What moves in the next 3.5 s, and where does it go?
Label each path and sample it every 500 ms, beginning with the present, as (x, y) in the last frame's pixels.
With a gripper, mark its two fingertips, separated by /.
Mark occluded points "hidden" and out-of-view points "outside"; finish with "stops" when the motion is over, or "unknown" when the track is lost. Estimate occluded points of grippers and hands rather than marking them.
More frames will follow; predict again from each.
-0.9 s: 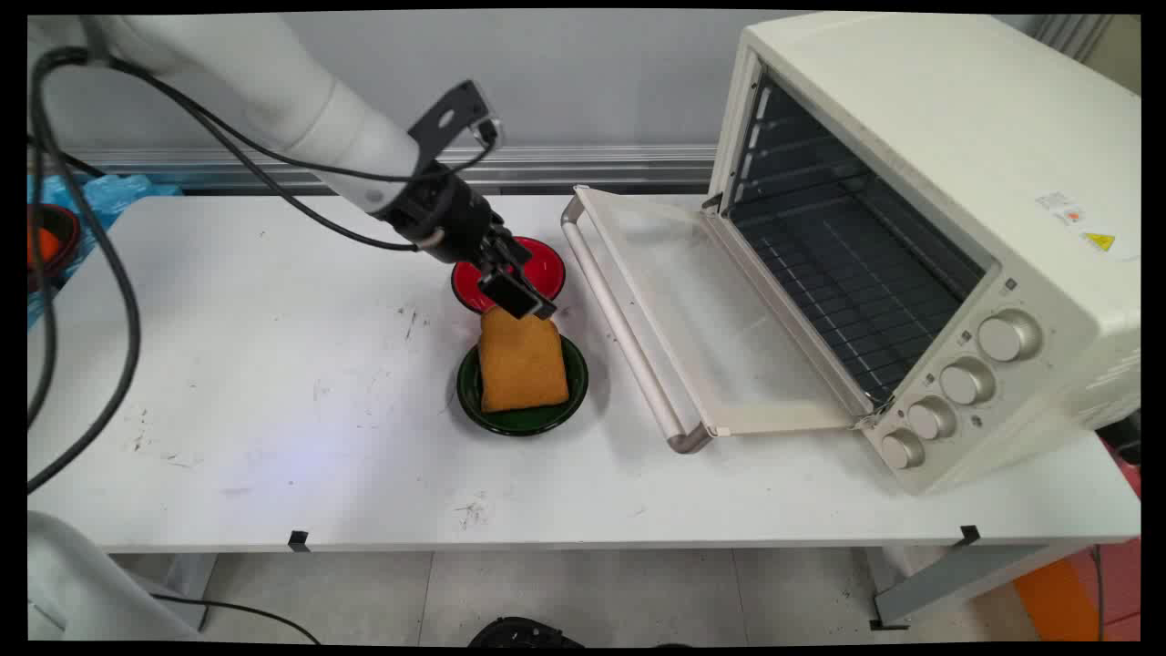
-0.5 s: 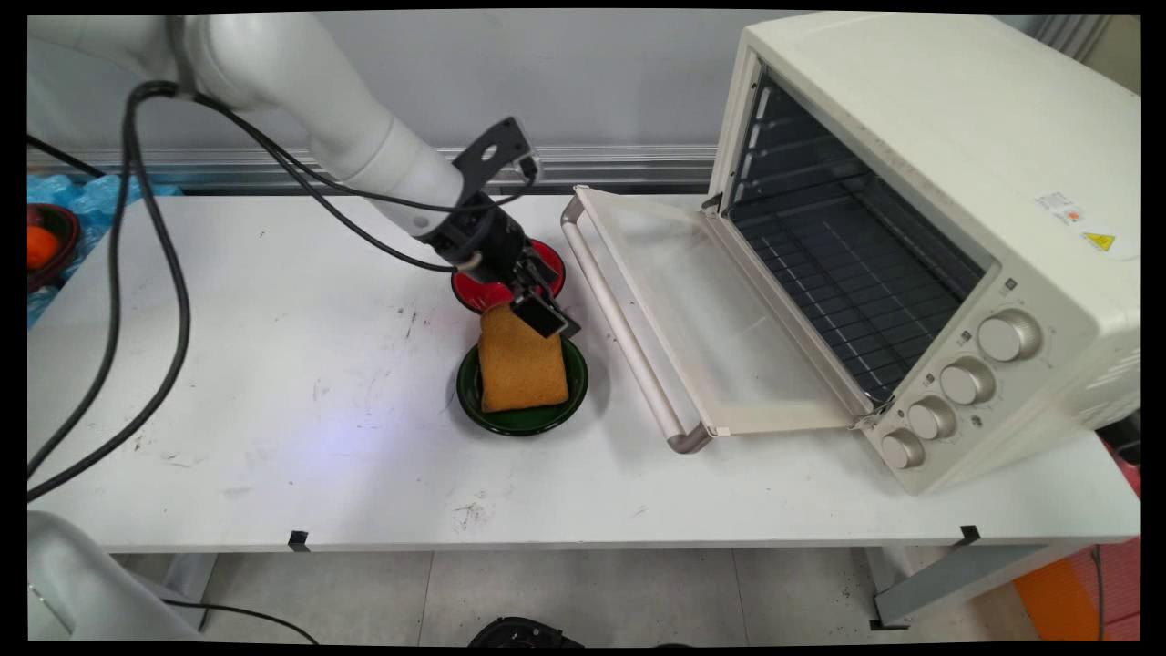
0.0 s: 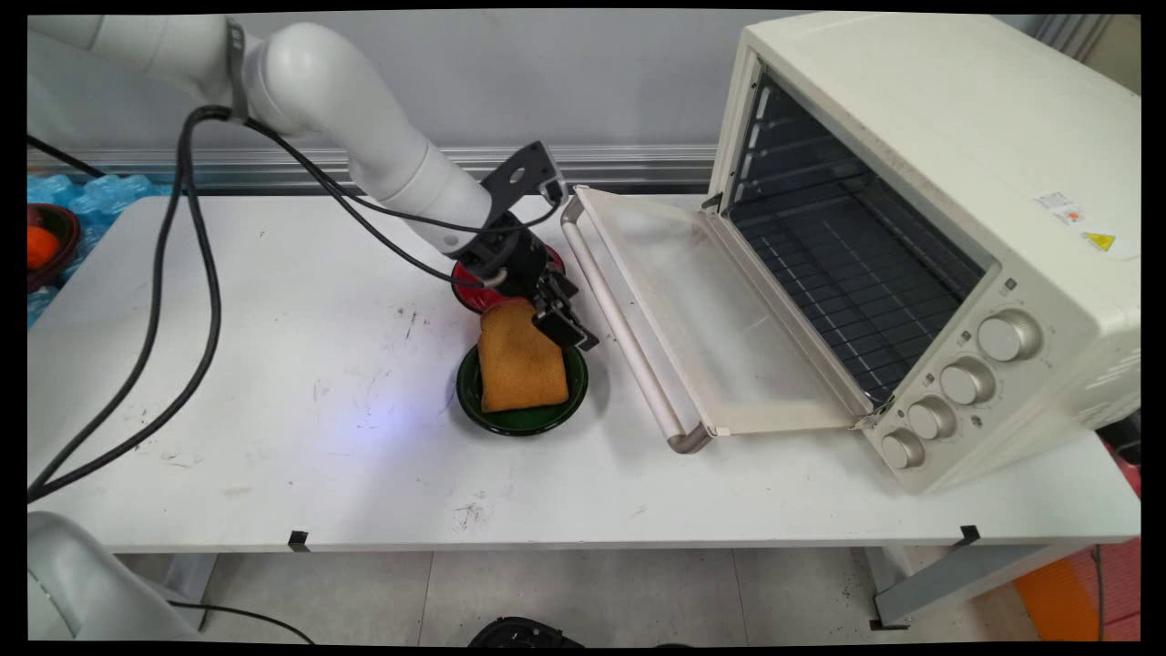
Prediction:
glass oven door: (703, 319) (703, 319) (704, 317) (705, 315) (709, 308) (719, 296) (732, 282) (748, 267)
robot gripper: (585, 350)/(596, 339) (593, 340)/(603, 330) (598, 336)/(607, 326) (603, 332)/(612, 323) (610, 317)/(619, 308) (626, 295)/(635, 286) (645, 272)/(652, 262) (674, 249)/(681, 240)

